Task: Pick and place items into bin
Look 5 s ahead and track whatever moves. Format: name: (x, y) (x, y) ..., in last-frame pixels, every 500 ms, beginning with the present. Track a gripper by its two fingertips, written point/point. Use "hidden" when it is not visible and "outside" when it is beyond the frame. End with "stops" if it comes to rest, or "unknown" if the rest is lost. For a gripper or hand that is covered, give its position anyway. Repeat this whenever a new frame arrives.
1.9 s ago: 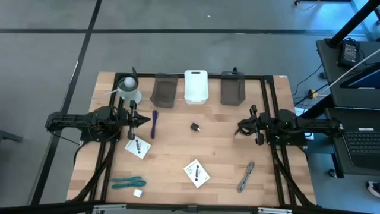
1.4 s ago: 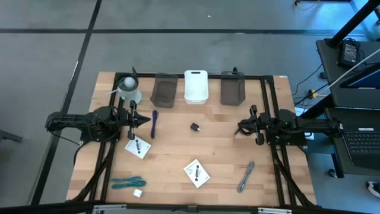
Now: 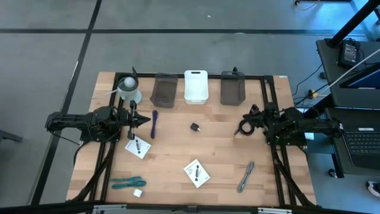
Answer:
black coiled cable: (246, 127) (246, 127) (246, 127) (246, 127) (246, 127) (246, 126) (247, 124) (245, 116) hidden (234, 85) (233, 88)
robot's left gripper: (151, 119)/(151, 120) (151, 119)/(151, 120) (151, 120)/(151, 120) (149, 119)/(149, 119) (153, 123)/(153, 123) (155, 123)/(155, 123) (154, 128)/(154, 128) (155, 121)/(155, 122) (155, 117)/(155, 117) (155, 114)/(155, 114) (154, 112)/(154, 112)
robot's right gripper: (244, 117)/(243, 116) (242, 104)/(242, 104) (246, 102)/(246, 102) (241, 114)/(242, 114) (239, 127)/(243, 127) (239, 132)/(245, 132) (241, 132)/(241, 132) (235, 109)/(235, 109) (230, 85)/(231, 85) (228, 86)/(229, 86) (229, 90)/(230, 89)

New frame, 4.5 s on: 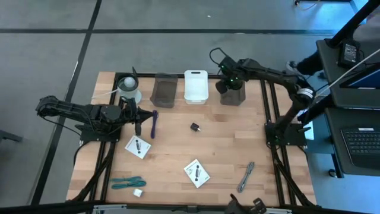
robot's left gripper: (155, 114)/(155, 114) (154, 112)/(154, 112) (154, 112)/(154, 112) (154, 112)/(154, 112) (154, 111)/(154, 112) (153, 108)/(155, 114) (158, 114)/(159, 121) (175, 114)/(176, 122) (191, 121)/(190, 127) (197, 123)/(194, 131) (197, 125)/(194, 133)
robot's right gripper: (228, 86)/(229, 86) (229, 90)/(230, 89) (229, 93)/(230, 93) (229, 94)/(231, 92) (234, 84)/(237, 82) (233, 102)/(236, 100) (224, 122)/(227, 119) (229, 135)/(231, 132) (230, 140)/(232, 137) stops

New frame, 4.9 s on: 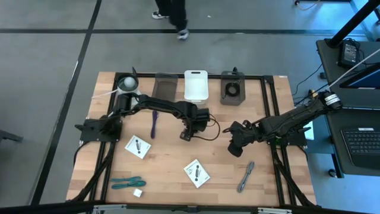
robot's left gripper: (196, 125)/(193, 133) (199, 126)/(196, 134) (197, 128)/(196, 133) (195, 119)/(195, 125) (166, 81)/(169, 85) (162, 81)/(165, 84) (163, 91)/(165, 95) (162, 91)/(165, 97) (161, 87)/(165, 94) (174, 94)/(179, 100) (187, 119)/(189, 124)
robot's right gripper: (230, 142)/(232, 139) (230, 142)/(232, 138) (230, 142)/(232, 138) (230, 141)/(232, 137) (224, 140)/(226, 137) (222, 134)/(224, 131) (219, 129)/(222, 127) (219, 129)/(222, 127) (219, 129)/(222, 127) (222, 130)/(225, 127) (233, 132)/(234, 131)

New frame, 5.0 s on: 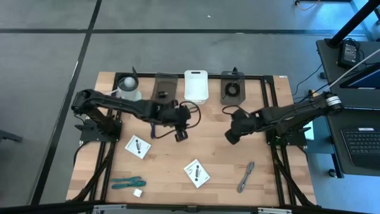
gray bundled cable: (246, 177) (246, 177) (246, 177) hidden (248, 163) (242, 115) (233, 89) (228, 87) stops
robot's left gripper: (187, 119)/(189, 124) (176, 120)/(177, 125) (167, 116)/(167, 122) (166, 114)/(167, 119) (163, 123)/(163, 128) (161, 116)/(161, 119) (159, 104)/(160, 107) (157, 101)/(158, 103) (157, 101)/(159, 104) (158, 102)/(161, 109) (158, 102)/(161, 108)
robot's right gripper: (233, 132)/(234, 131) (245, 151)/(245, 151) (251, 170)/(258, 170) (242, 179)/(249, 179) (243, 163)/(243, 163) (239, 110)/(239, 110) (229, 85)/(229, 85) (228, 89)/(230, 88) (227, 83)/(229, 82) (230, 84)/(233, 83) (226, 123)/(226, 123)

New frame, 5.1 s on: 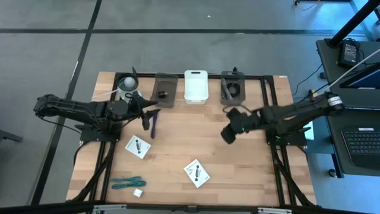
teal bundled cable: (126, 179) (126, 179) (126, 179) (126, 179) hidden hidden hidden hidden (201, 108) (204, 103) (208, 103)
robot's left gripper: (158, 103)/(160, 109) (151, 116)/(152, 123) (142, 143)/(145, 150) (131, 167)/(132, 174) (128, 175)/(127, 182) (128, 176)/(128, 181) (139, 165)/(139, 166) (175, 129)/(176, 130) (201, 108)/(201, 109) (206, 102)/(206, 103) (215, 102)/(215, 103)
robot's right gripper: (223, 130)/(224, 130) (223, 141)/(224, 140) (224, 141)/(224, 141) (224, 141)/(224, 141) (223, 141)/(223, 141) (221, 141)/(221, 141) (221, 141)/(222, 141) (215, 132)/(216, 131) (207, 114)/(209, 108) (206, 103)/(209, 97) (207, 101)/(209, 97)

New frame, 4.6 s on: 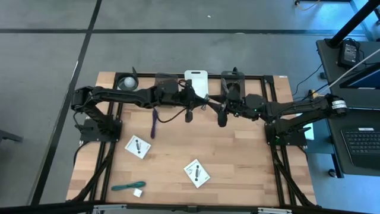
teal bundled cable: (205, 102) (208, 103) (212, 100) (221, 84) (227, 77) (230, 85) (232, 90) stops
robot's left gripper: (208, 101)/(208, 102) (214, 103)/(214, 103) (214, 99)/(214, 104) (193, 93)/(194, 100) (176, 97)/(177, 102) (169, 93)/(171, 98) (169, 92)/(170, 97) (168, 93)/(170, 97) (168, 93)/(170, 97) (168, 91)/(170, 96) (166, 97)/(169, 102)
robot's right gripper: (206, 102)/(209, 97) (207, 100)/(208, 98) (208, 99)/(208, 98) (211, 88)/(211, 87) (226, 71)/(226, 71) (226, 83)/(226, 83) (227, 87)/(230, 86) (227, 85)/(230, 84) (228, 81)/(232, 80) (228, 78)/(235, 76) (231, 87)/(236, 85)

